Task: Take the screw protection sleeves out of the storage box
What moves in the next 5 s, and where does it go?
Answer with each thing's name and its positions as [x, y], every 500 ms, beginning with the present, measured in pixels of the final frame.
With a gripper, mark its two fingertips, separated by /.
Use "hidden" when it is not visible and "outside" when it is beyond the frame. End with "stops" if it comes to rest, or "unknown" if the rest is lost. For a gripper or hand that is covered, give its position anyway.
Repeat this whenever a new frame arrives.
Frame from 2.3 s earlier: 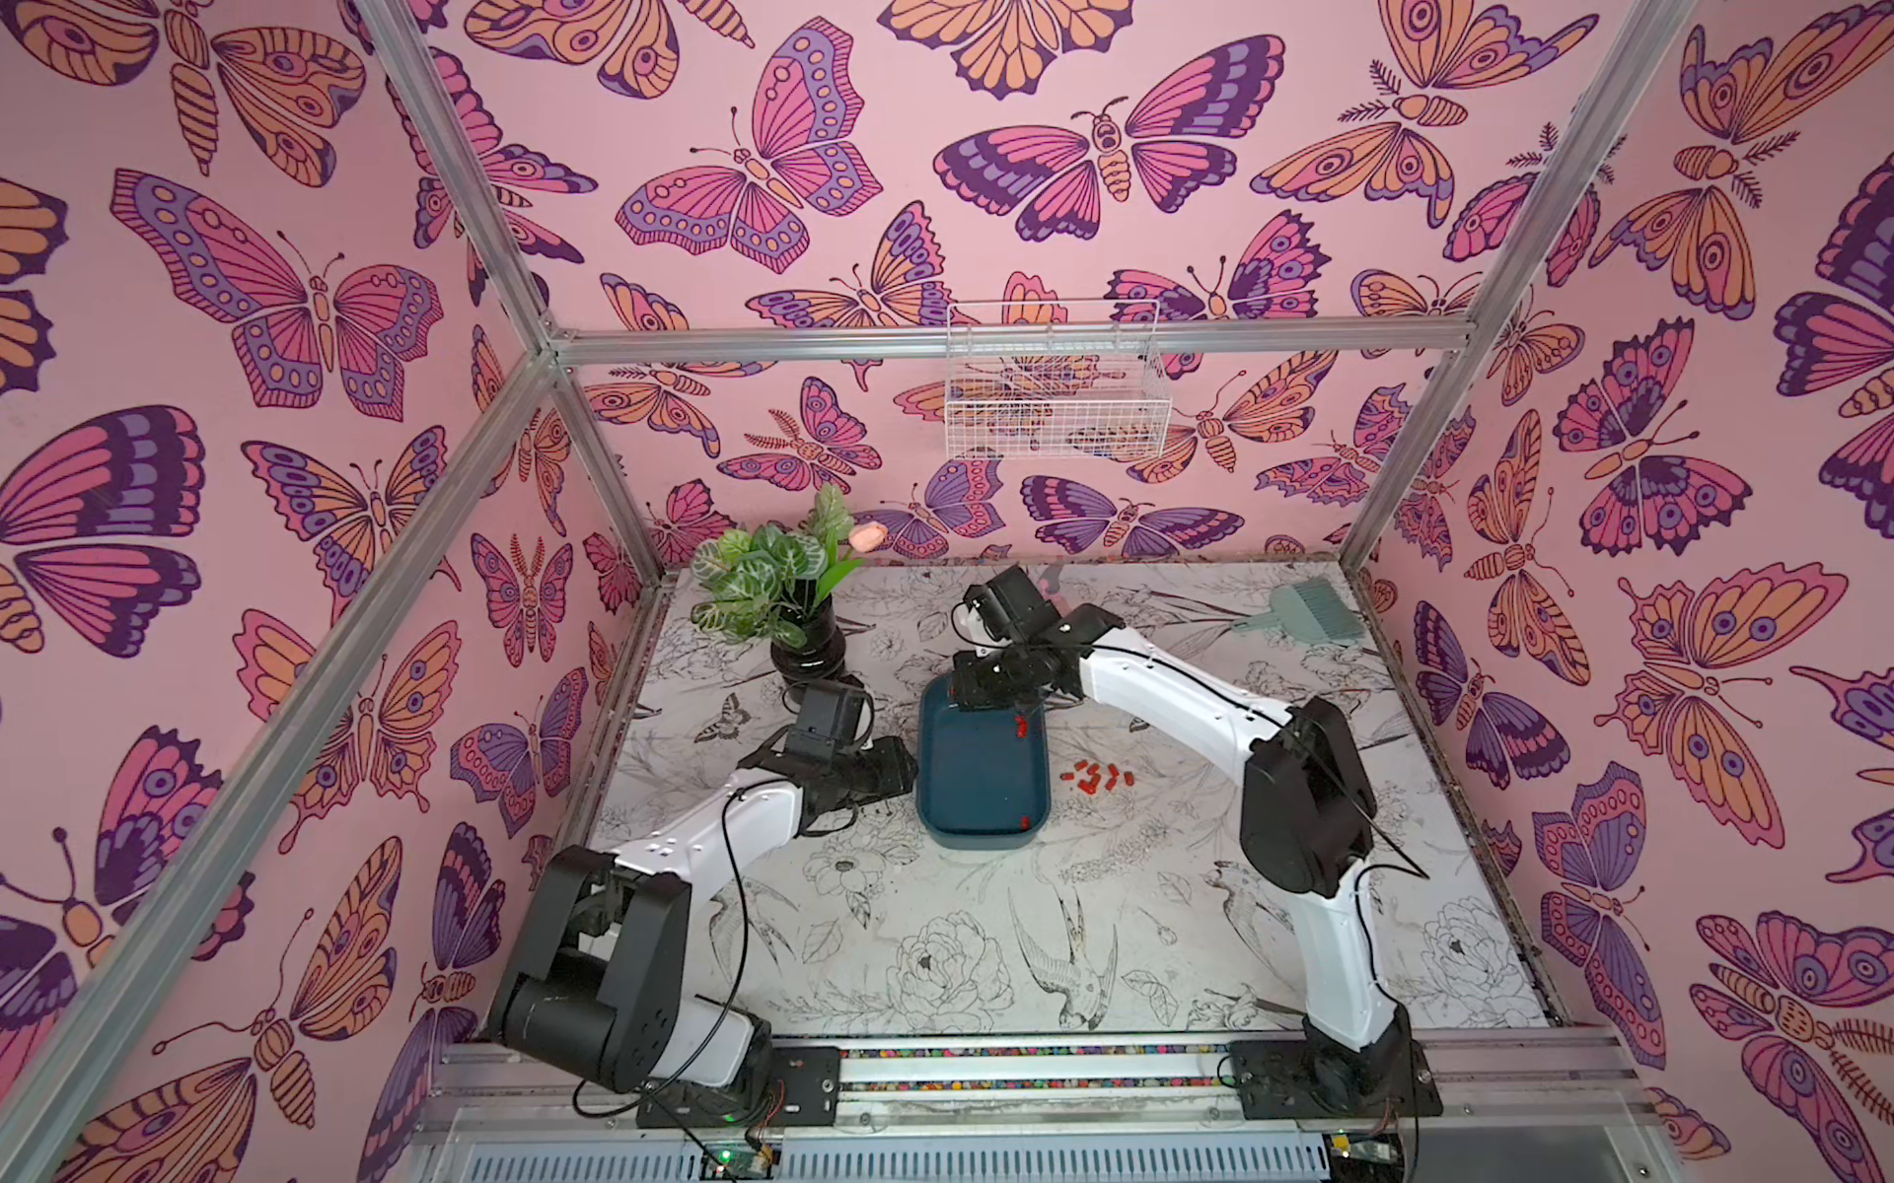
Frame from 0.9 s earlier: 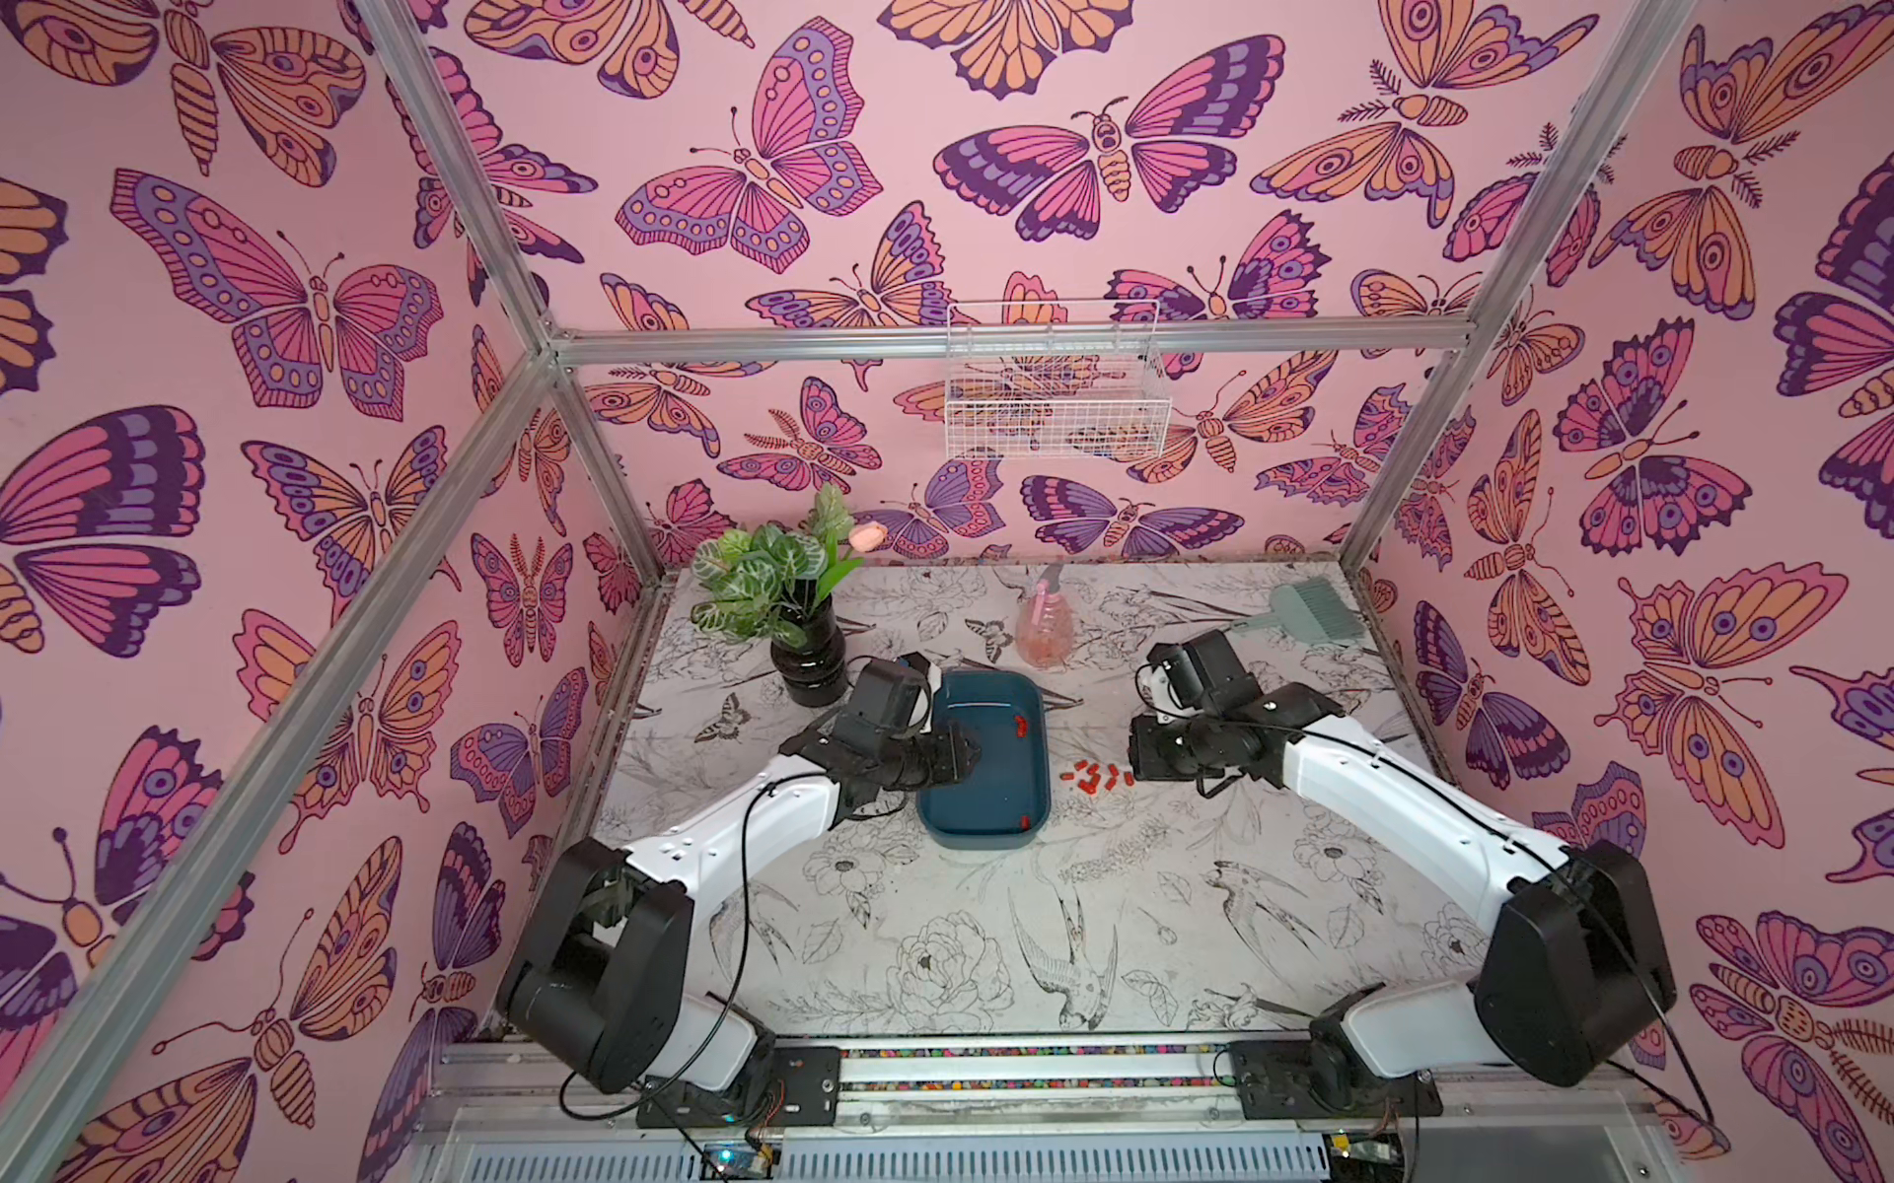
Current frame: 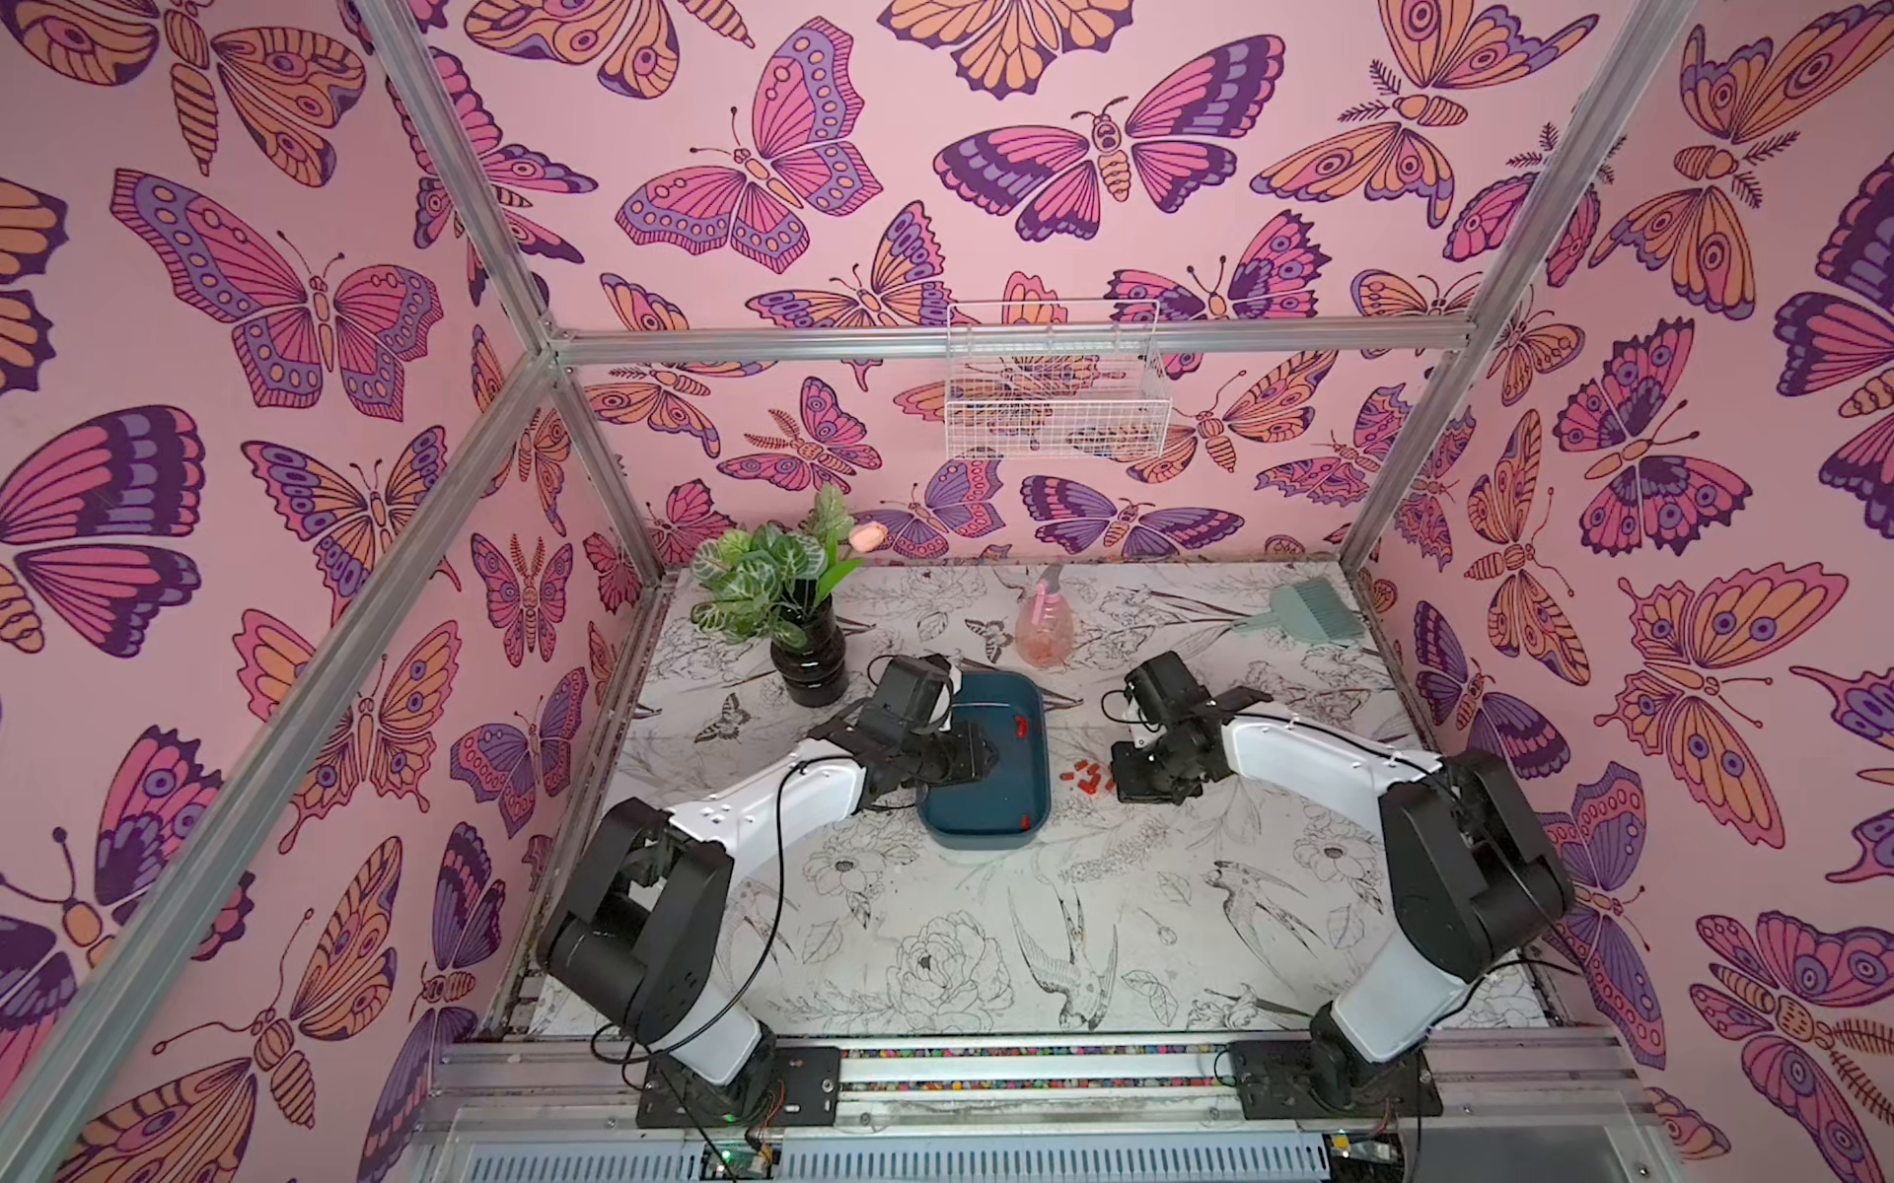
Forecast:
robot's left gripper: [969, 760]/[998, 755] [972, 761]/[1001, 756] [974, 762]/[1003, 757] [980, 749]/[1009, 744] [993, 725]/[1018, 723] [997, 729]/[1021, 729] [1003, 722]/[1025, 722] stops
robot's right gripper: [1122, 792]/[1126, 792] [1121, 797]/[1126, 797] [1116, 799]/[1130, 800] [1136, 762]/[1156, 762] [1205, 752]/[1228, 751] [1243, 773]/[1267, 773] stops

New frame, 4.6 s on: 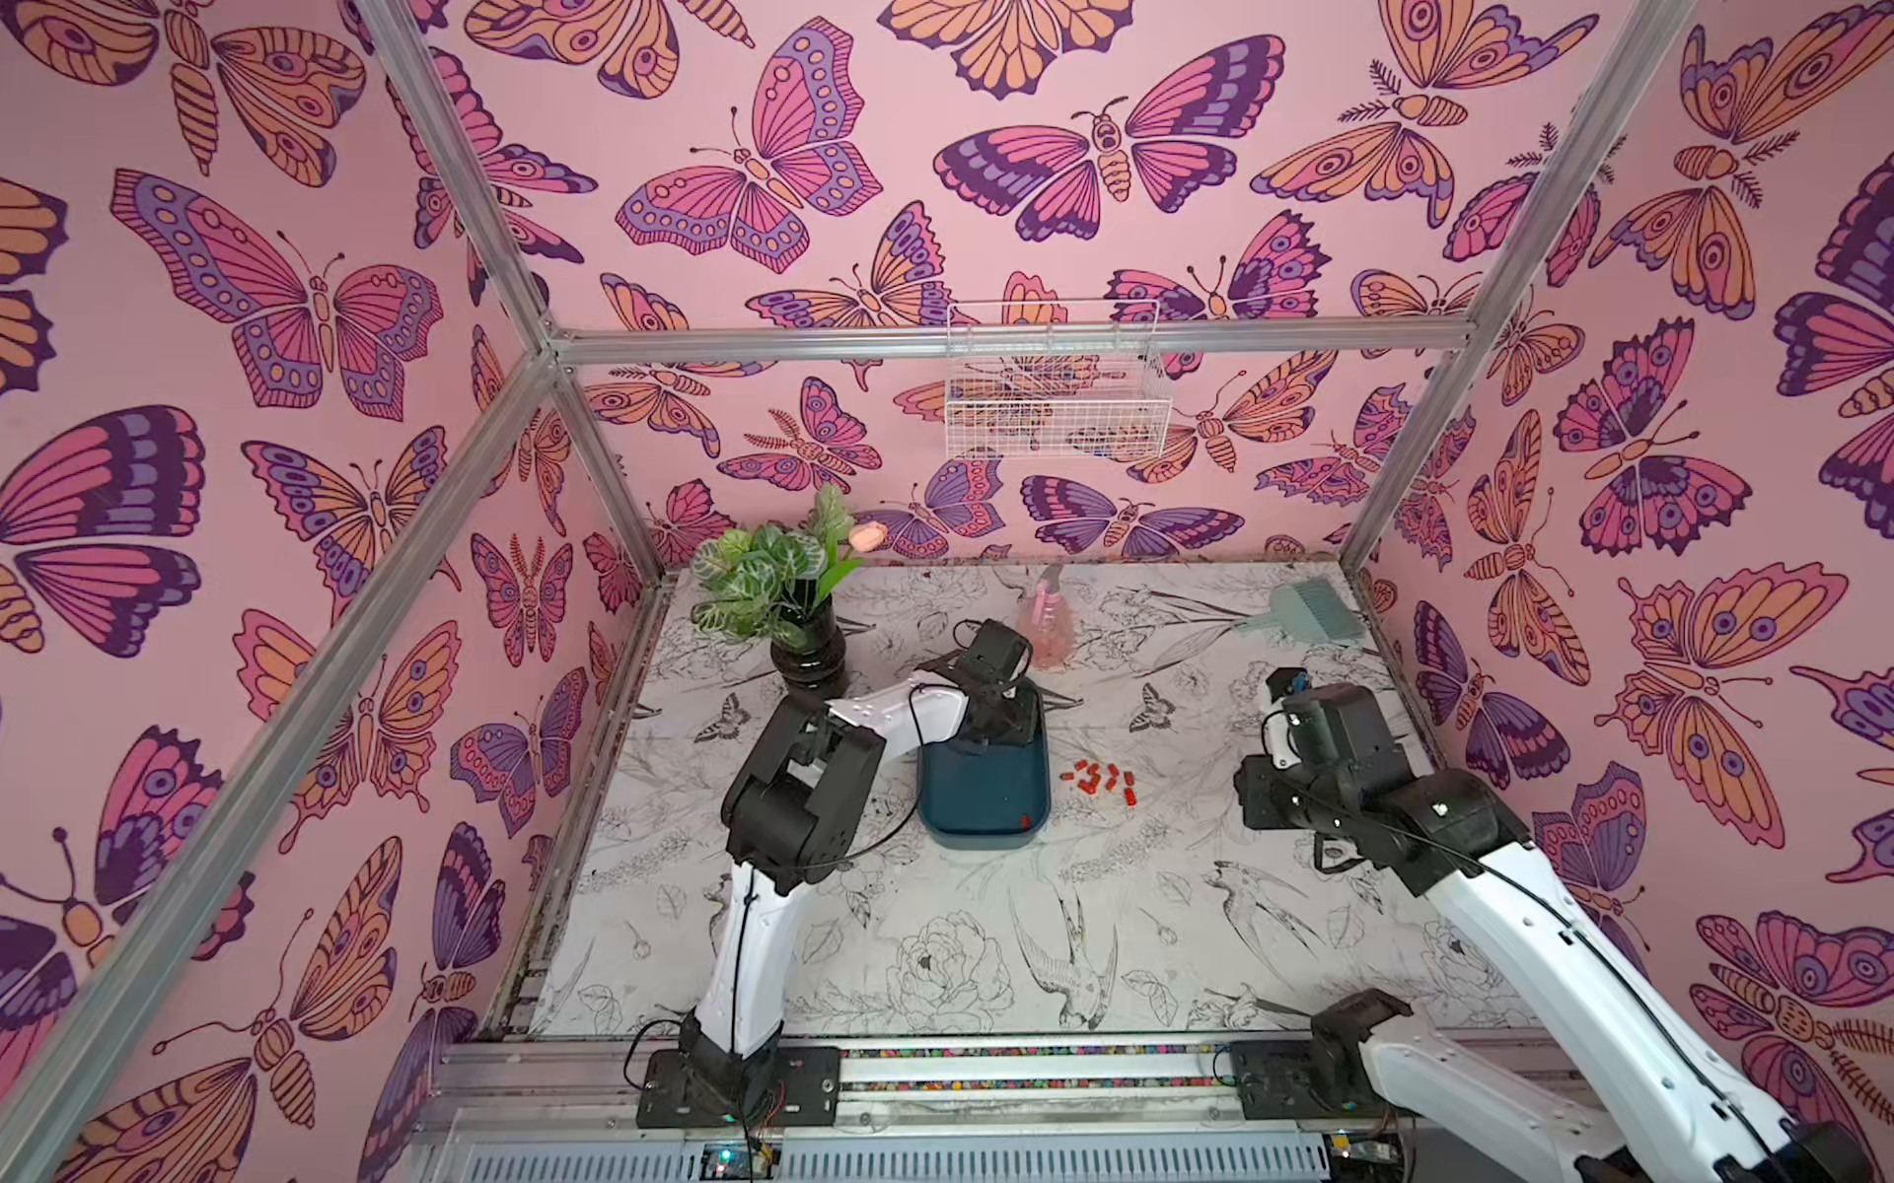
robot's left gripper: [1012, 729]/[1031, 731] [1016, 729]/[1032, 730] [1021, 729]/[1027, 730] [1015, 715]/[1021, 715] [1015, 722]/[1022, 722] [1056, 738]/[1063, 739] [1092, 761]/[1099, 762] [1116, 771]/[1123, 772] [1121, 786]/[1128, 788] [1122, 796]/[1129, 798] [1119, 802]/[1126, 804]

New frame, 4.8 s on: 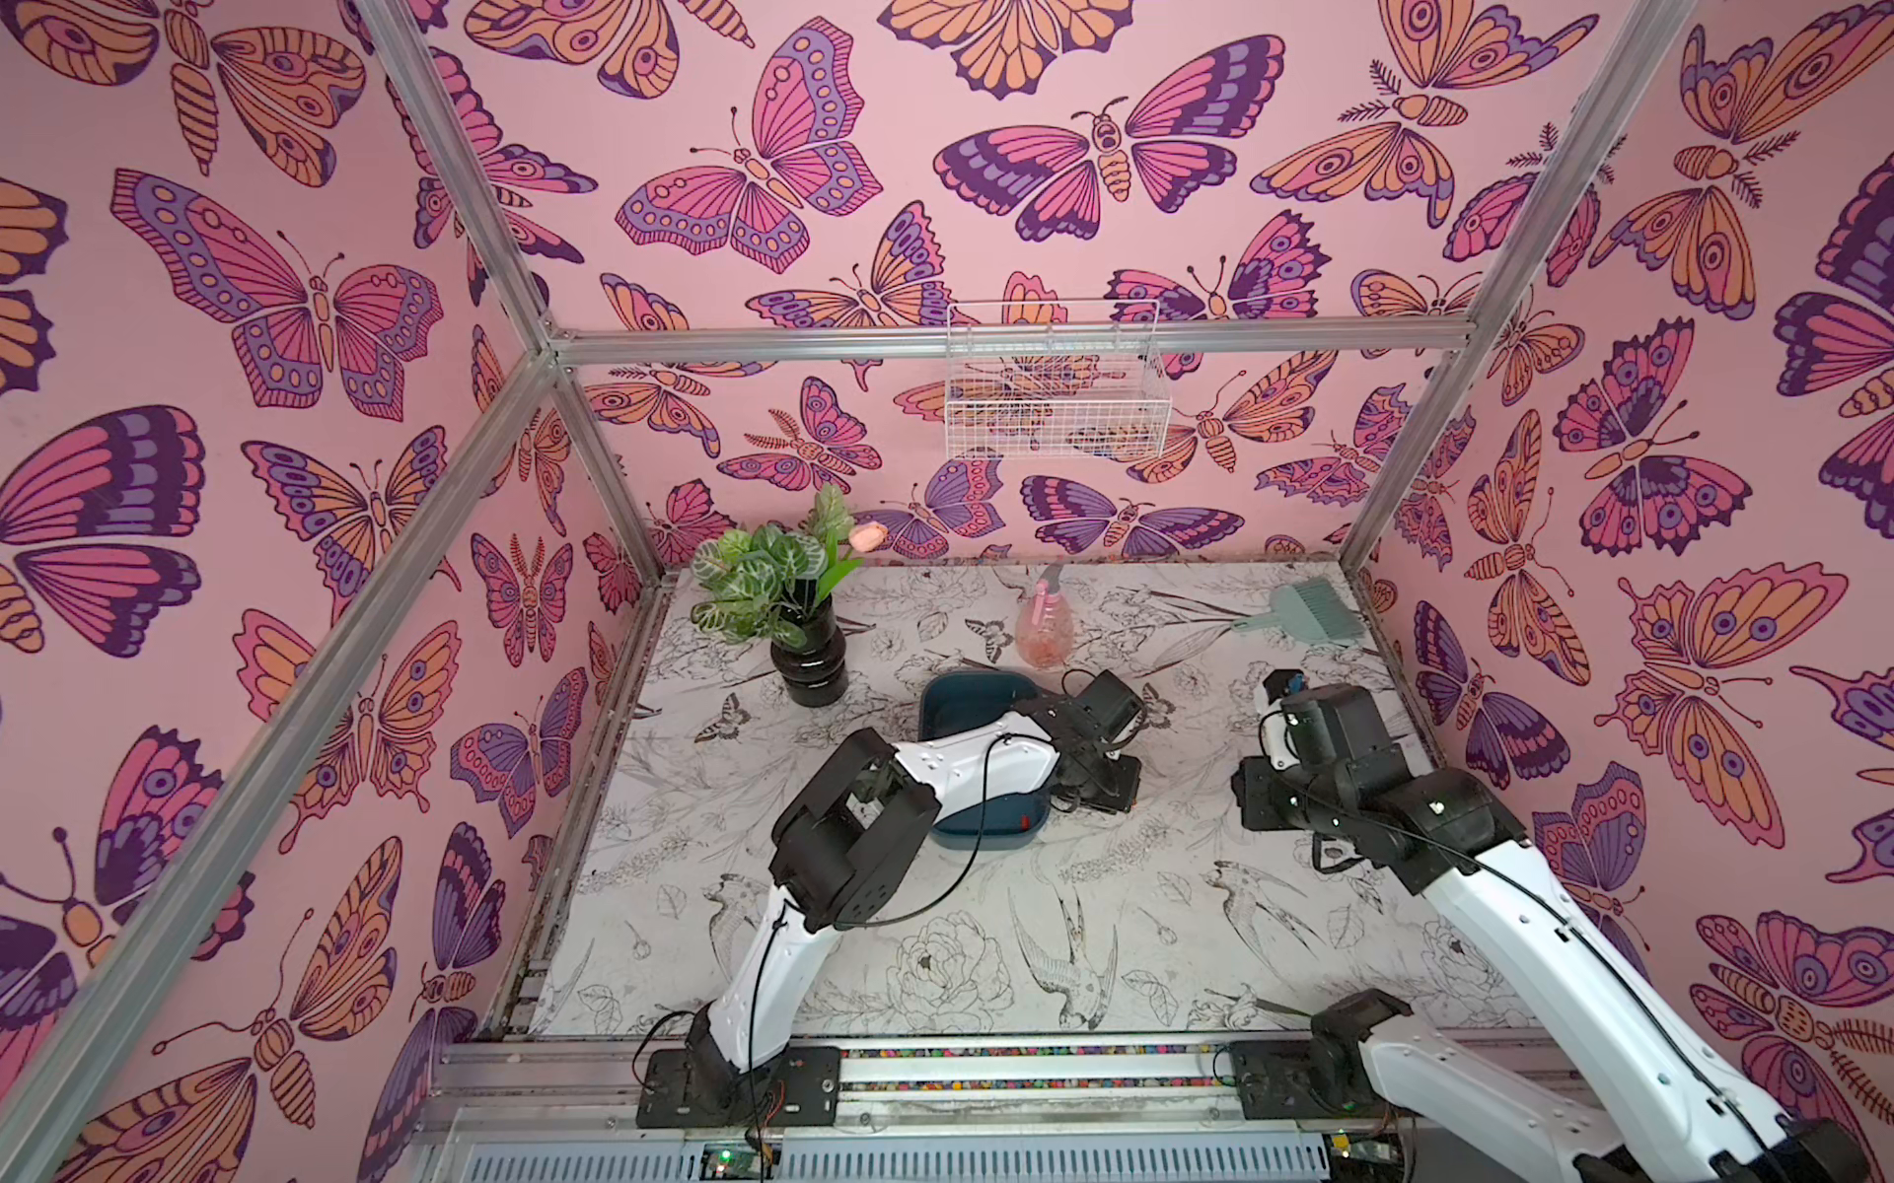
robot's left gripper: [1120, 800]/[1127, 802] [1117, 804]/[1126, 806] [1119, 799]/[1132, 802] [1121, 791]/[1137, 795] [1103, 726]/[1123, 731] [1002, 732]/[1023, 734] [969, 729]/[995, 727] [993, 716]/[1014, 713] [999, 719]/[1018, 715] stops

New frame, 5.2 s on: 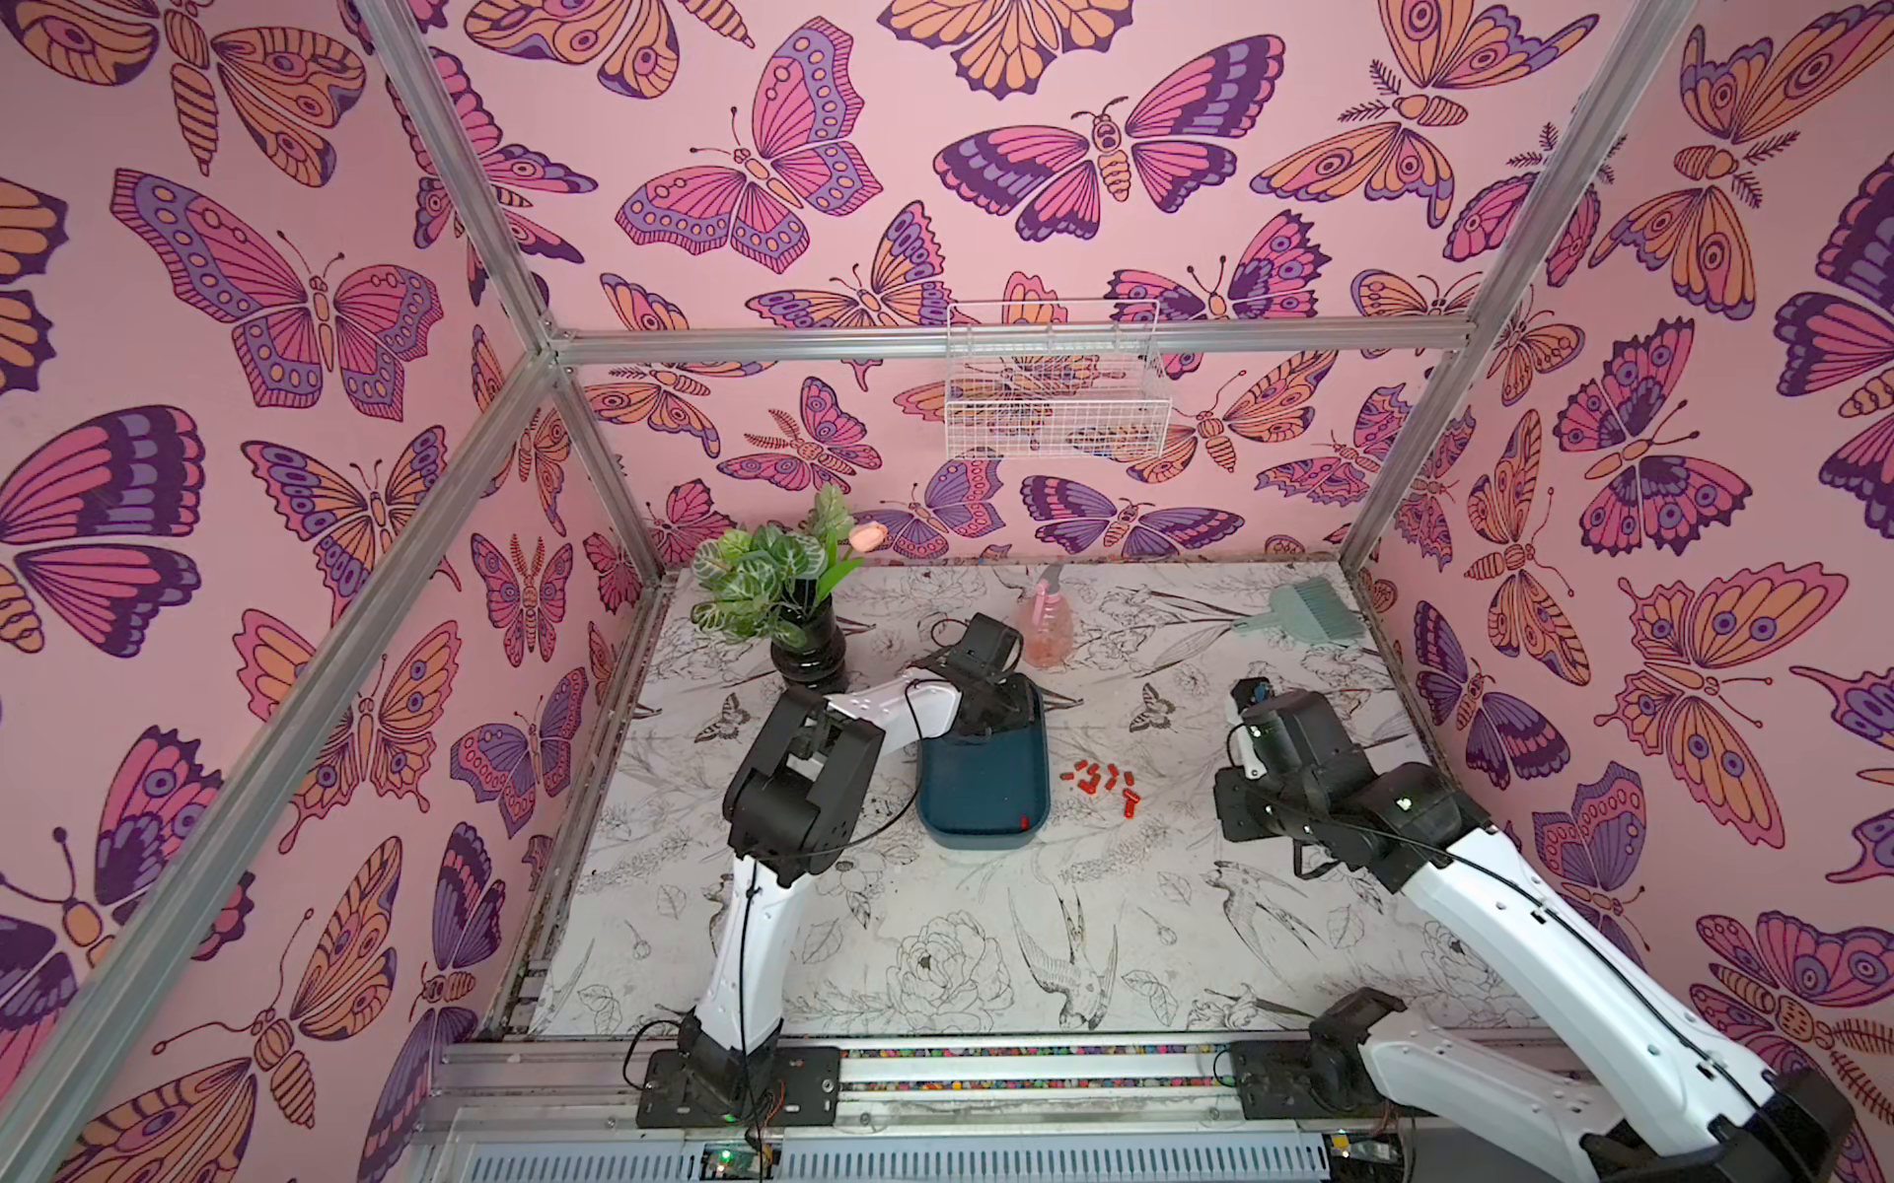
robot's left gripper: [1014, 716]/[1030, 712] [1020, 718]/[1028, 716] [1019, 720]/[1023, 719] [1016, 723]/[1034, 721] [1017, 731]/[1036, 728] [1020, 726]/[1036, 723] [1025, 725]/[1032, 723] [1018, 728]/[1026, 727] [1023, 735]/[1030, 734] [1037, 731]/[1045, 731] [1074, 741]/[1083, 742]

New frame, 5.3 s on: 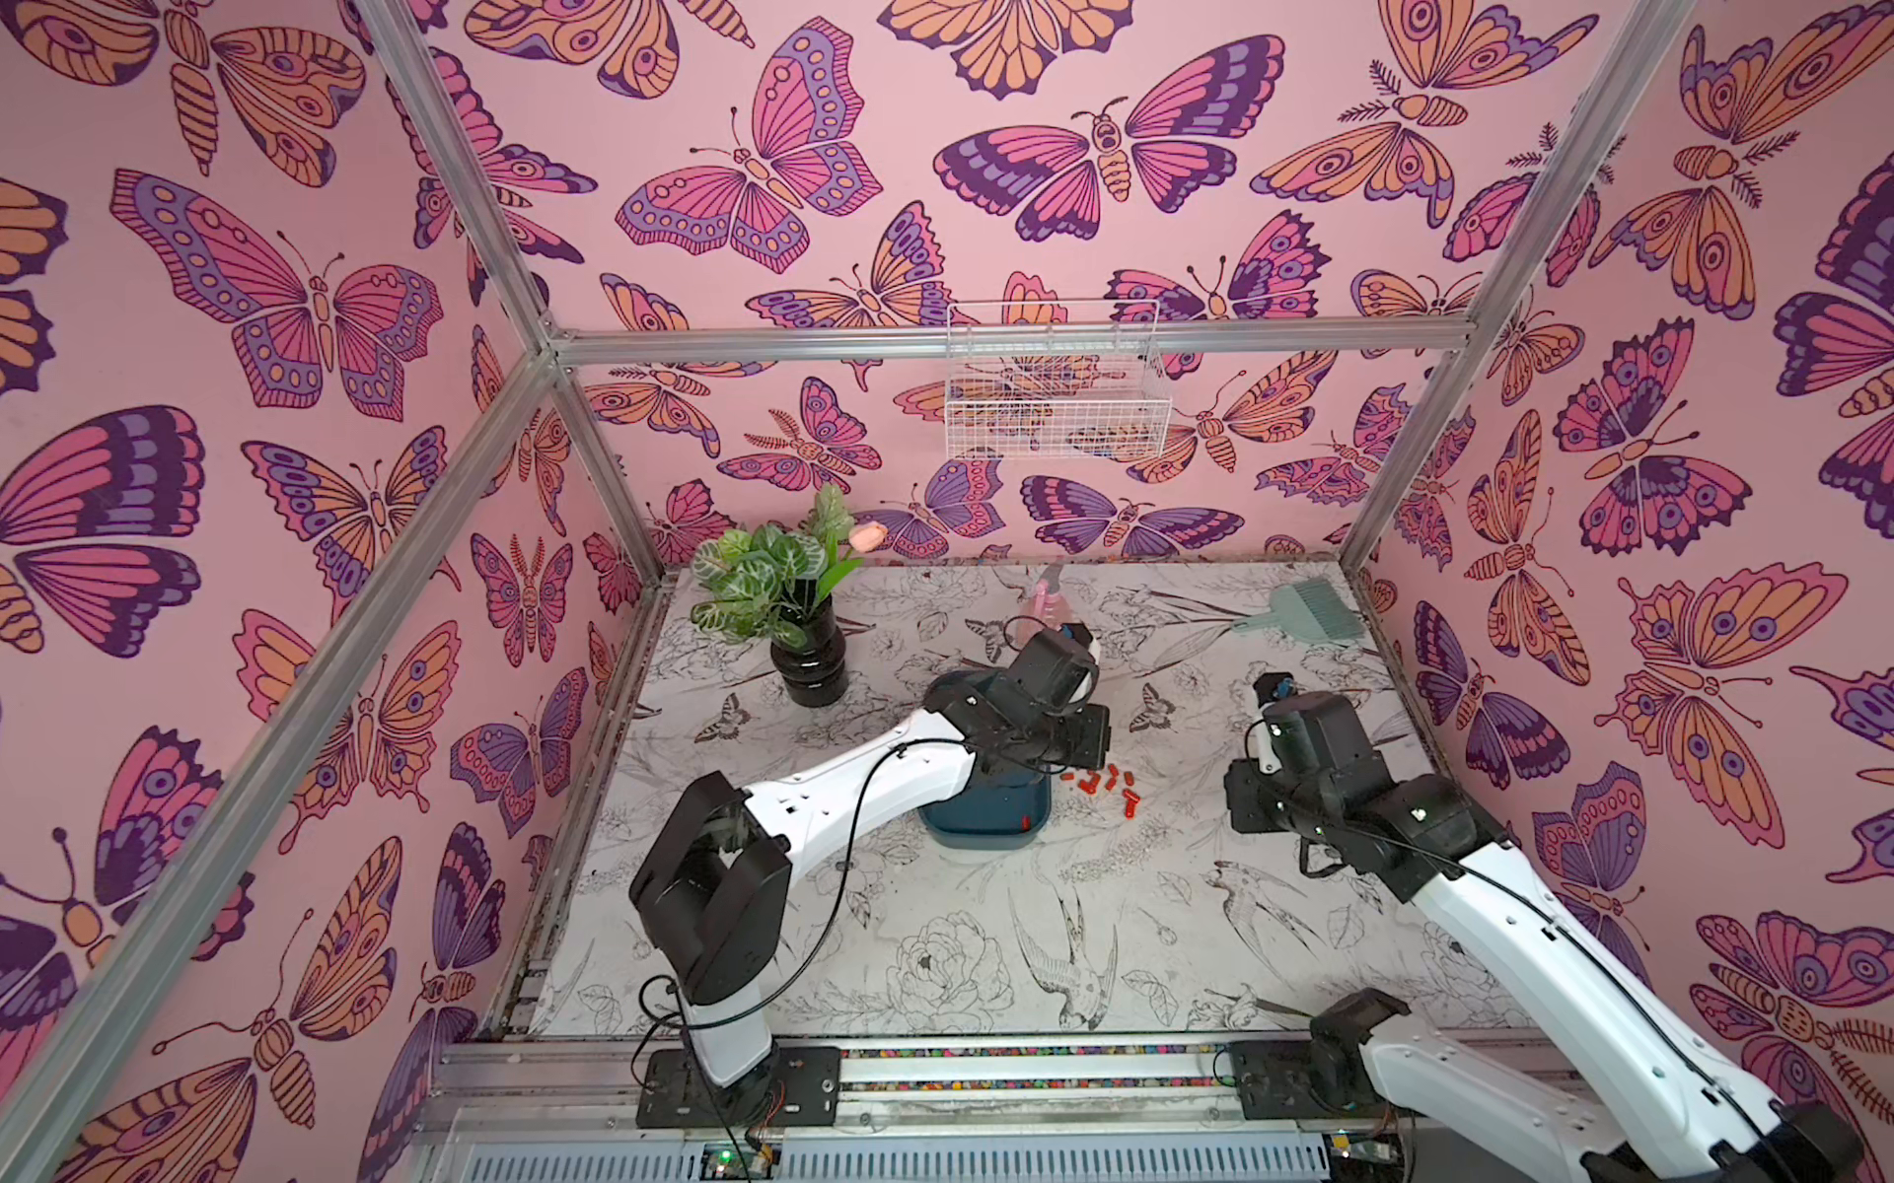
robot's left gripper: [1100, 737]/[1109, 739] [1109, 755]/[1118, 756] [1112, 786]/[1121, 787] [1111, 794]/[1122, 796] [1108, 798]/[1124, 801] [1108, 788]/[1131, 792] [1067, 746]/[1097, 753] [899, 763]/[939, 763] [895, 794]/[931, 791] [926, 771]/[942, 770] [932, 765]/[937, 765]
robot's right gripper: [1226, 782]/[1251, 781] [1232, 779]/[1258, 779] [1234, 778]/[1260, 779] [1234, 778]/[1260, 780] [1233, 779]/[1258, 780] [1229, 777]/[1255, 778] [1219, 782]/[1245, 783] [1150, 787]/[1181, 789] [1079, 759]/[1105, 758] [1088, 764]/[1114, 763] [1097, 775]/[1122, 773]

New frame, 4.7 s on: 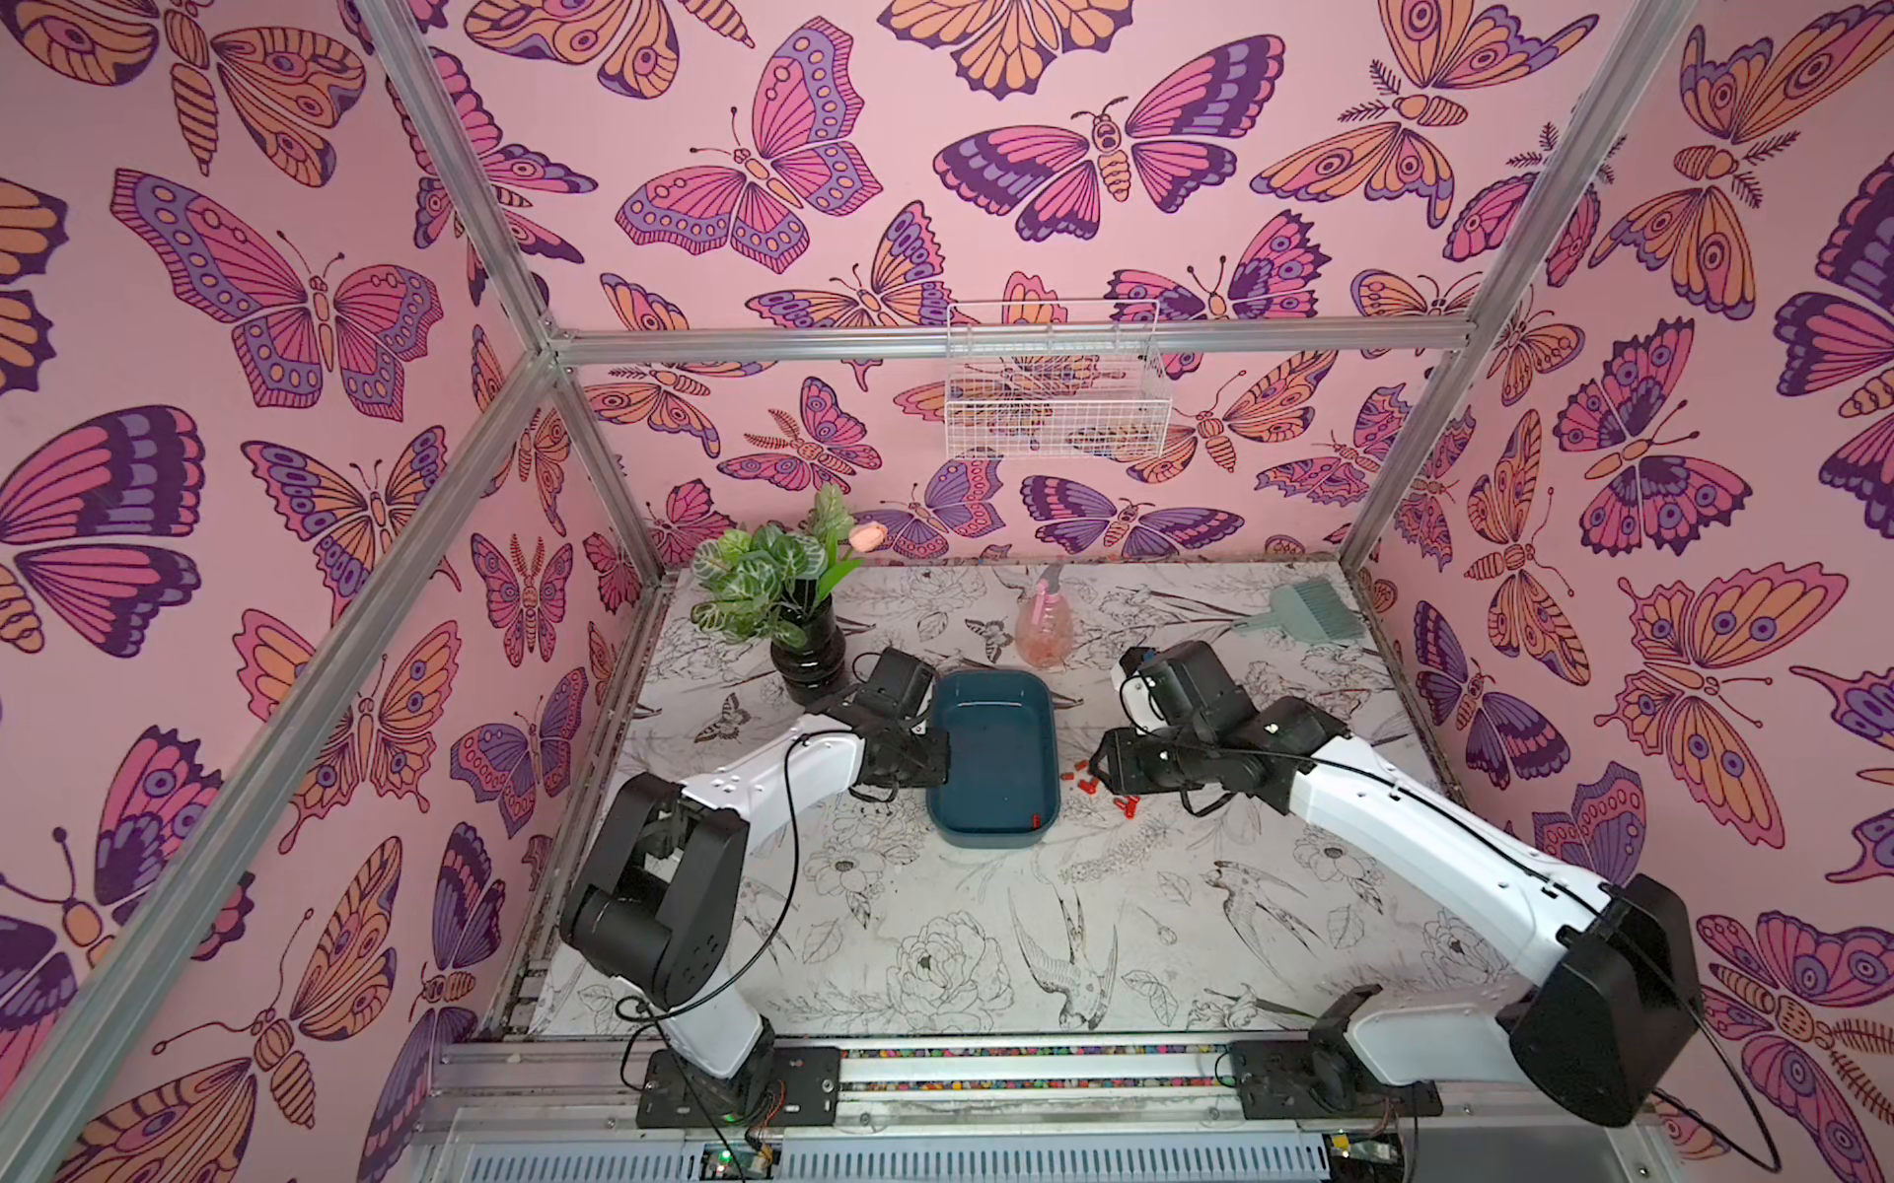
small red screw sleeve: [1036, 822] hidden hidden hidden [1024, 745] [1020, 740] [1013, 731] [1011, 723] [1015, 719] [1015, 719] hidden
robot's left gripper: [928, 769]/[940, 768] [928, 762]/[934, 762] [916, 750]/[922, 751] [915, 747]/[920, 747] [911, 782]/[916, 782] [907, 768]/[913, 768] [910, 771]/[920, 771] [924, 785]/[943, 786] [918, 780]/[959, 782] [886, 745]/[931, 746] [882, 778]/[924, 774]
robot's right gripper: [1091, 768]/[1116, 766] [1098, 774]/[1124, 772] [1103, 786]/[1129, 784] [1108, 789]/[1134, 787] [1113, 796]/[1140, 793] [1115, 799]/[1141, 796] [1114, 801]/[1140, 799] [1114, 801]/[1140, 799] [1102, 778]/[1129, 776] [1047, 724]/[1075, 720] [1007, 714]/[1031, 709]

